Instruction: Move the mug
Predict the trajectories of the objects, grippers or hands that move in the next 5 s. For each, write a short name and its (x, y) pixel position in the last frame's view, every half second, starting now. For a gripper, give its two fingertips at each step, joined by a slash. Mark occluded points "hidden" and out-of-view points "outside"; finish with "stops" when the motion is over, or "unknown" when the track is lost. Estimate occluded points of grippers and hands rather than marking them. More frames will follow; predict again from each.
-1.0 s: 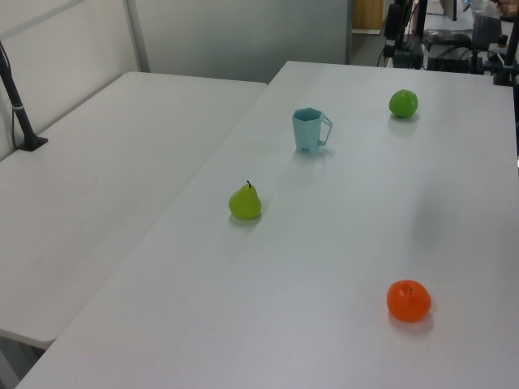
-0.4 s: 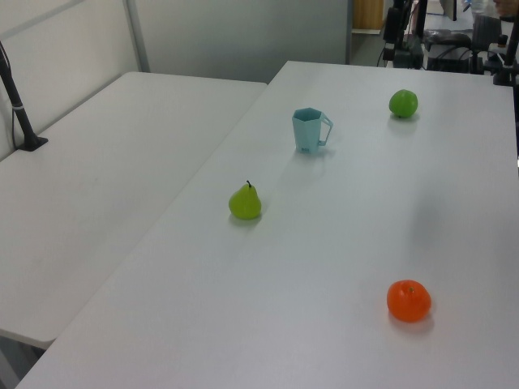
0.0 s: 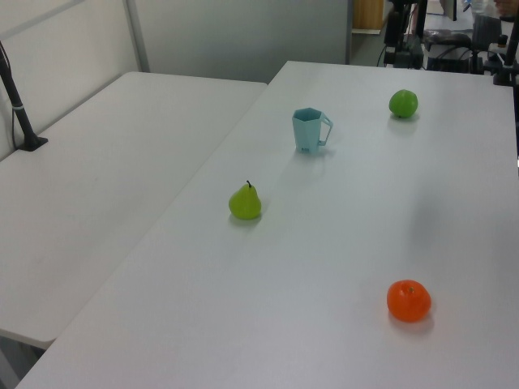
light blue hexagonal mug: (309, 130) (309, 130) (309, 130) (309, 130) (309, 130) (309, 130) (309, 130) (309, 130) (307, 128) (308, 120) (323, 99)
gripper: (395, 51)/(388, 63) (381, 55)/(376, 67) (363, 65)/(355, 79) (353, 87)/(344, 102) (343, 105)/(334, 122) (336, 115)/(327, 131) (329, 124)/(322, 138) (326, 131)/(322, 138) (324, 132)/(322, 136) (324, 127)/(322, 131) (338, 102)/(336, 106)

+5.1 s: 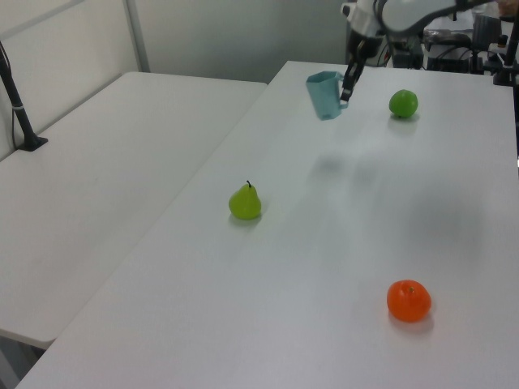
light blue hexagonal mug: (327, 95) (380, 78) (411, 103) (406, 141) (401, 153) (395, 157) (399, 159) stops
gripper: (346, 96)/(343, 100) (403, 73)/(402, 76) (436, 98)/(435, 101) (428, 135)/(428, 139) (422, 150)/(421, 155) (416, 153)/(415, 158) (424, 159)/(422, 165) (432, 152)/(429, 170) (440, 119)/(439, 136) (432, 58)/(426, 71) (407, 43)/(397, 52)

